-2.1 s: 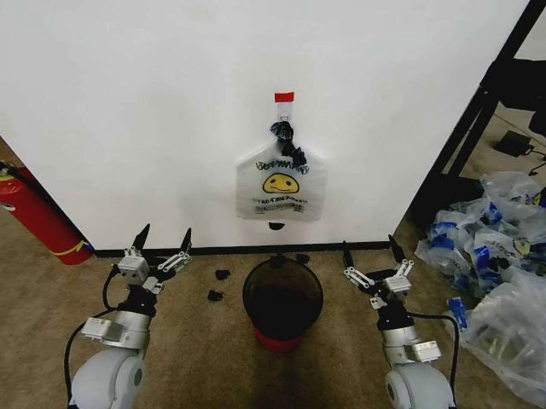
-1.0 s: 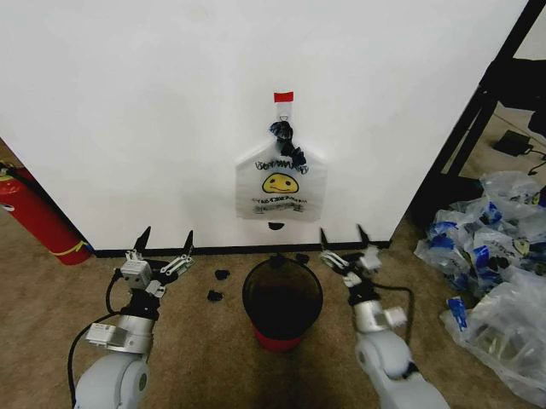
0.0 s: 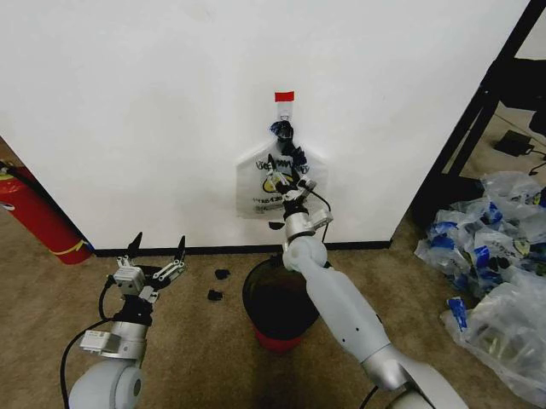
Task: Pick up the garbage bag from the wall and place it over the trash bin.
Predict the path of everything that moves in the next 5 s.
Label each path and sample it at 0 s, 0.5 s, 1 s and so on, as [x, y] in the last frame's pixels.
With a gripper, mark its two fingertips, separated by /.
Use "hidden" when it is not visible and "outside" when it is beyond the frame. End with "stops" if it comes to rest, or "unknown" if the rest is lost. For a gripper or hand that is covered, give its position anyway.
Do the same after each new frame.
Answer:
translucent smiley garbage bag with blue handles: [281, 181] [282, 180] [283, 179] [283, 180] [282, 181] [284, 179] [288, 183] [292, 187] [289, 187] [283, 183] [282, 182]
robot's left gripper: [142, 235]/[182, 237] [150, 236]/[188, 239] [148, 238]/[187, 241] [149, 238]/[188, 242] [152, 236]/[191, 240] [154, 235]/[193, 240] [154, 234]/[194, 239] [155, 234]/[194, 238] [155, 234]/[194, 238] [168, 229]/[206, 235] [231, 189]/[264, 214]
robot's right gripper: [293, 165]/[273, 154] [300, 156]/[284, 146] [293, 149]/[288, 146] [293, 147]/[293, 147] [299, 176]/[299, 176] [310, 208]/[310, 208] [319, 239]/[319, 239] [322, 258]/[322, 258] [324, 265]/[323, 265] [324, 247]/[324, 247] [343, 231]/[330, 240]

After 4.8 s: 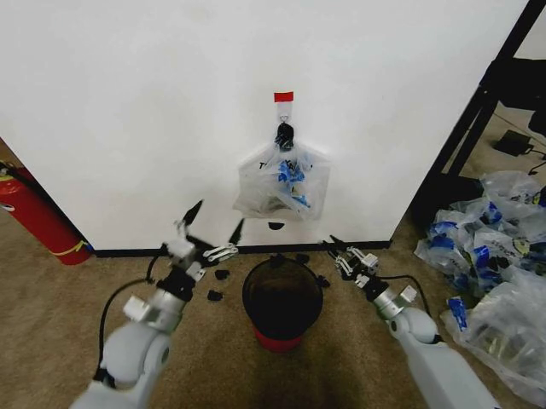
robot's left gripper: [206, 202]/[244, 219] [226, 179]/[259, 204] [226, 177]/[257, 200] [252, 170]/[279, 194] [274, 171]/[288, 185] [278, 177]/[279, 177] [264, 179]/[264, 179] [254, 199]/[254, 199] [260, 193]/[261, 193] [265, 179]/[280, 193] [260, 171]/[281, 190]
robot's right gripper: [333, 238]/[327, 242] [355, 229]/[334, 242] [362, 224]/[336, 240] [356, 226]/[330, 244] [371, 231]/[344, 248] [369, 230]/[342, 247] [364, 229]/[338, 246] [363, 229]/[336, 247] [364, 231]/[337, 249] stops

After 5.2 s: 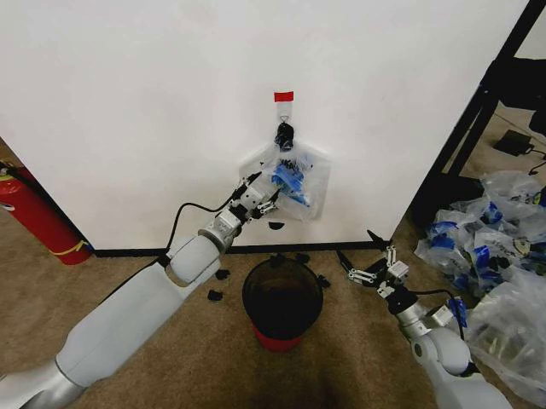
translucent smiley garbage bag with blue handles: [282, 182] [282, 182] [277, 185] [279, 185] [282, 184] [282, 185] [281, 186] [281, 185] [290, 188] [298, 201] [298, 209]
robot's left gripper: [260, 174]/[276, 188] [264, 180]/[266, 181] [259, 189]/[259, 189] [267, 207]/[267, 207] [262, 204]/[262, 204] [261, 203]/[261, 203] [260, 203]/[261, 204] [257, 204]/[257, 204] [257, 206]/[257, 206] [253, 232]/[253, 232] [246, 212]/[246, 212]
robot's right gripper: [367, 232]/[340, 249] [368, 233]/[341, 250] [366, 229]/[339, 245] [350, 198]/[325, 215] [326, 159]/[307, 184] [315, 180]/[305, 209] [314, 182]/[304, 205] [308, 190]/[305, 196] [339, 209]/[339, 209] [355, 234]/[355, 234] [356, 234]/[356, 234]

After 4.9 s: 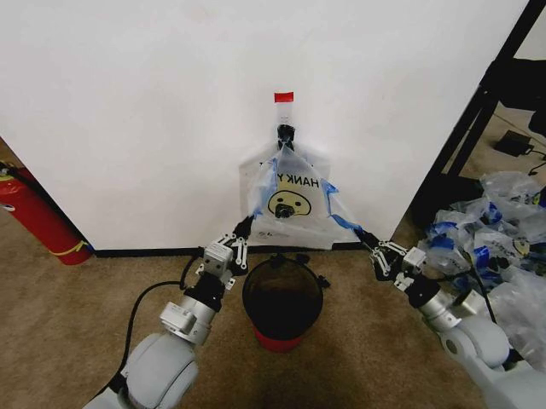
translucent smiley garbage bag with blue handles: [298, 205] [296, 220] [293, 229] [288, 254] [286, 272] [286, 285] [286, 299] [289, 306] stops
robot's left gripper: [248, 214]/[248, 214] [240, 226]/[240, 226] [233, 217]/[233, 217] [224, 237]/[225, 237] [231, 254]/[231, 255] [245, 294]/[245, 294] [230, 315]/[230, 315] [228, 331]/[228, 331] [225, 327]/[225, 327] [246, 306]/[258, 317] [237, 297]/[263, 322]
robot's right gripper: [357, 231]/[357, 231] [353, 265]/[353, 265] [351, 245]/[351, 245] [346, 261]/[346, 261] [347, 271]/[347, 271] [331, 306]/[331, 306] [335, 329]/[335, 329] [337, 350]/[337, 350] [334, 334]/[334, 334] [334, 341]/[334, 341] [329, 342]/[329, 342]

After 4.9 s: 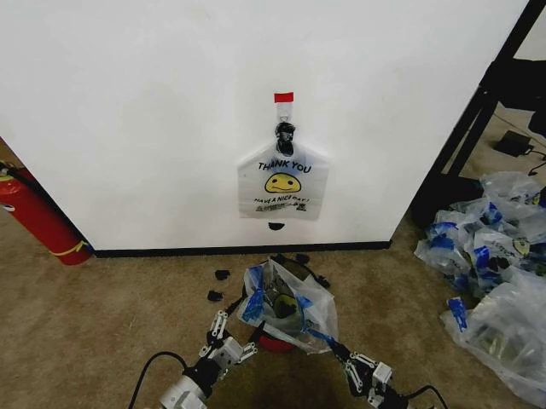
translucent smiley garbage bag with blue handles: [289, 306] [288, 307] [287, 308] [288, 306] [288, 311] [290, 312] [291, 312] [293, 313] [290, 315] stops
robot's left gripper: [239, 299]/[262, 322] [237, 294]/[259, 312] [242, 301]/[249, 306] [241, 317]/[241, 317] [237, 329]/[237, 329] [237, 325]/[237, 325] [236, 327]/[236, 327] [235, 328]/[235, 328] [232, 339]/[243, 353] [237, 302]/[263, 339] [252, 255]/[276, 278]
robot's right gripper: [331, 342]/[331, 342] [325, 344]/[325, 344] [325, 343]/[325, 343] [331, 341]/[331, 342] [336, 327]/[336, 327] [351, 310]/[351, 310] [351, 308]/[351, 308] [341, 312]/[341, 312] [355, 318]/[342, 325] [383, 306]/[363, 340] [370, 258]/[346, 288]

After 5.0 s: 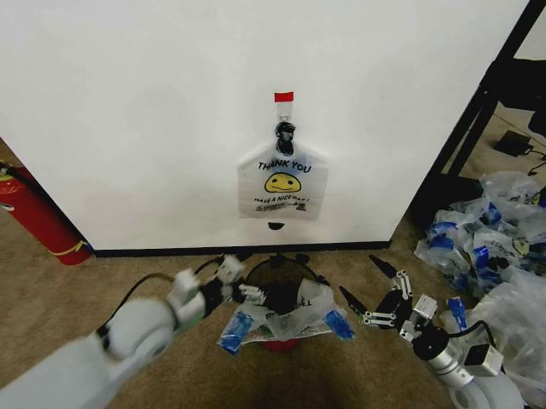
translucent smiley garbage bag with blue handles: [291, 317] [291, 317] [291, 317] [294, 314] [297, 308] [283, 297] [286, 299] [292, 300] stops
black and red trash bin: [282, 303] [282, 303] [282, 303] [285, 302] [271, 302] [256, 303] [261, 305] [266, 304] stops
robot's left gripper: [252, 255]/[276, 278] [256, 257]/[277, 276] [253, 253]/[270, 266] [258, 265]/[264, 268] [257, 279]/[259, 279] [219, 283]/[220, 282] [222, 299]/[227, 296] [215, 253]/[242, 252] [268, 275]/[299, 301] [308, 289]/[339, 308] [300, 294]/[316, 306]
robot's right gripper: [370, 258]/[346, 288] [371, 266]/[345, 295] [369, 269]/[342, 300] [368, 269]/[341, 300] [367, 268]/[340, 299] [365, 270]/[339, 300] [367, 274]/[341, 307] [380, 264]/[353, 293] [442, 244]/[401, 248] [428, 245]/[391, 251] [418, 241]/[382, 248]

